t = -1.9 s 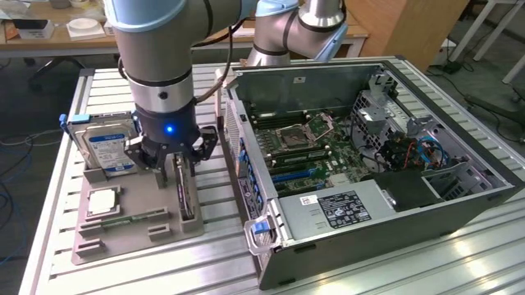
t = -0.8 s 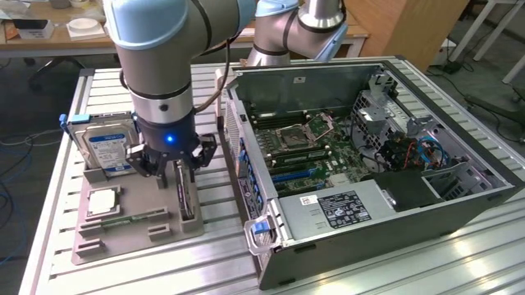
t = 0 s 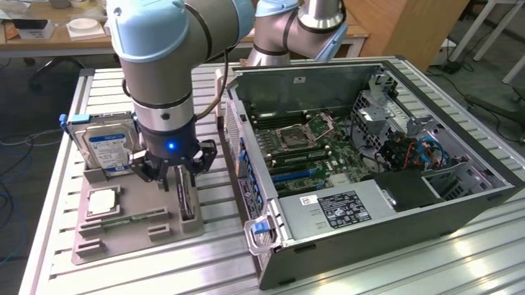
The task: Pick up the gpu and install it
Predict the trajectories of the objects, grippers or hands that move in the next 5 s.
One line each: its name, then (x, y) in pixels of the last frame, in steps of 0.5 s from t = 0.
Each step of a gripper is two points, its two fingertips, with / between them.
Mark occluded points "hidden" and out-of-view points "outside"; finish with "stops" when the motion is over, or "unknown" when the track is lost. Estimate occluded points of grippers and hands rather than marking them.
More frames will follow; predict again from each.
gripper: (192, 185)/(168, 189) (192, 184)/(168, 189) (192, 184)/(169, 188) (192, 184)/(169, 189) (192, 184)/(169, 189) (188, 185)/(173, 188) (185, 186)/(176, 188) (185, 186)/(176, 188) (185, 186)/(176, 188) (189, 186)/(180, 187) (189, 185)/(180, 187)

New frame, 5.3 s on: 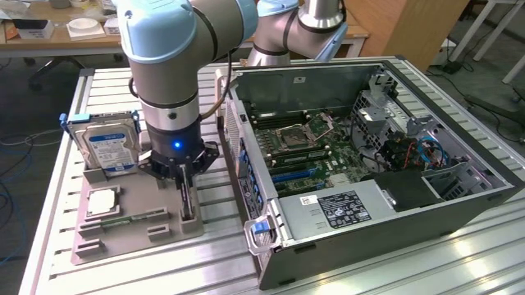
graphics card: (185, 189) (185, 188) (185, 186) (185, 183) (183, 179) (182, 175) (182, 169) (181, 161) (179, 152) (177, 143) (176, 134)
gripper: (189, 185)/(180, 187) (189, 184)/(180, 186) (189, 182)/(180, 184) (188, 179)/(179, 180) (188, 174)/(178, 176) (187, 171)/(177, 172) (186, 166)/(176, 168) (185, 159)/(175, 160) (184, 150)/(173, 151) (182, 140)/(171, 142) (181, 130)/(169, 131)

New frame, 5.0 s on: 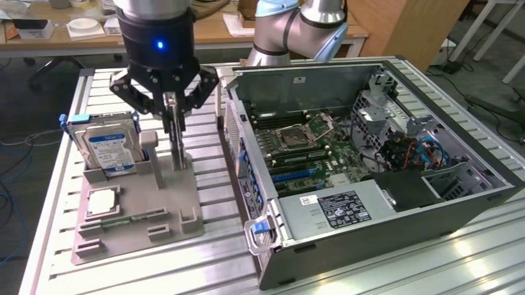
graphics card: (176, 134) (174, 126) (173, 120) (172, 114) (172, 113) (171, 112) (171, 112) (171, 109) (170, 107) stops
gripper: (181, 130)/(169, 131) (180, 123)/(168, 124) (179, 115)/(167, 116) (178, 111)/(166, 112) (178, 109)/(166, 110) (178, 109)/(166, 110) (178, 109)/(166, 110) (178, 108)/(165, 109) (177, 103)/(165, 104) stops

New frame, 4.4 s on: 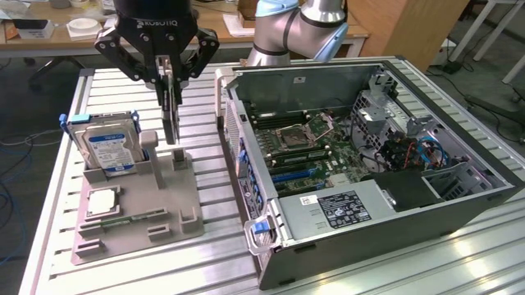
graphics card: (170, 105) (170, 105) (170, 105) (170, 105) (174, 104) (177, 104) (180, 103) (184, 103) (187, 102) (190, 102) (193, 101)
gripper: (177, 103)/(165, 104) (177, 103)/(164, 104) (177, 103)/(164, 104) (177, 103)/(165, 104) (181, 102)/(168, 103) (184, 102)/(171, 103) (187, 101)/(175, 102) (190, 101)/(178, 102) (193, 100)/(181, 101) (195, 100)/(183, 101) (198, 100)/(186, 101)

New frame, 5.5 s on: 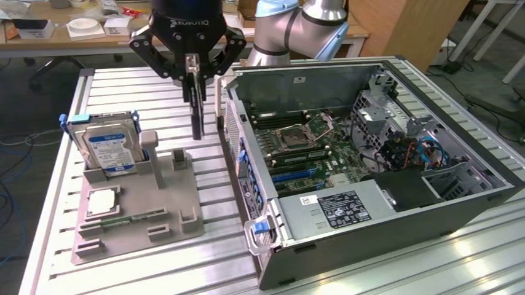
graphics card: (196, 101) (200, 100) (203, 100) (208, 99) (211, 99) (213, 99) (215, 99) (217, 99) (219, 98) (222, 98) (227, 98)
gripper: (201, 100)/(189, 100) (205, 99)/(192, 100) (208, 99)/(196, 100) (211, 99)/(199, 99) (214, 98)/(203, 99) (216, 98)/(205, 99) (218, 98)/(206, 99) (220, 98)/(208, 99) (221, 98)/(209, 99) (224, 97)/(213, 98) (229, 97)/(218, 98)

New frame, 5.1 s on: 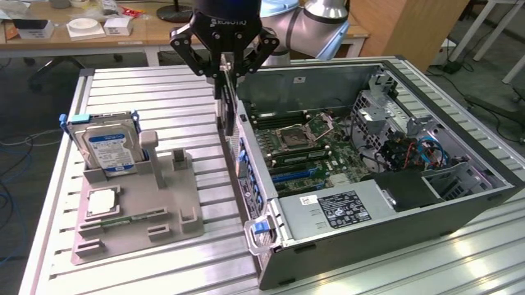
graphics card: (228, 98) (233, 97) (237, 97) (240, 96) (243, 96) (246, 96) (248, 95) (251, 95) (253, 95) (256, 95) (258, 95)
gripper: (230, 97)/(218, 98) (234, 97)/(223, 97) (238, 96)/(227, 97) (242, 96)/(230, 97) (244, 96)/(233, 96) (246, 96)/(234, 96) (248, 95)/(237, 96) (250, 95)/(239, 96) (253, 95)/(242, 96) (254, 95)/(244, 95) (257, 95)/(246, 95)

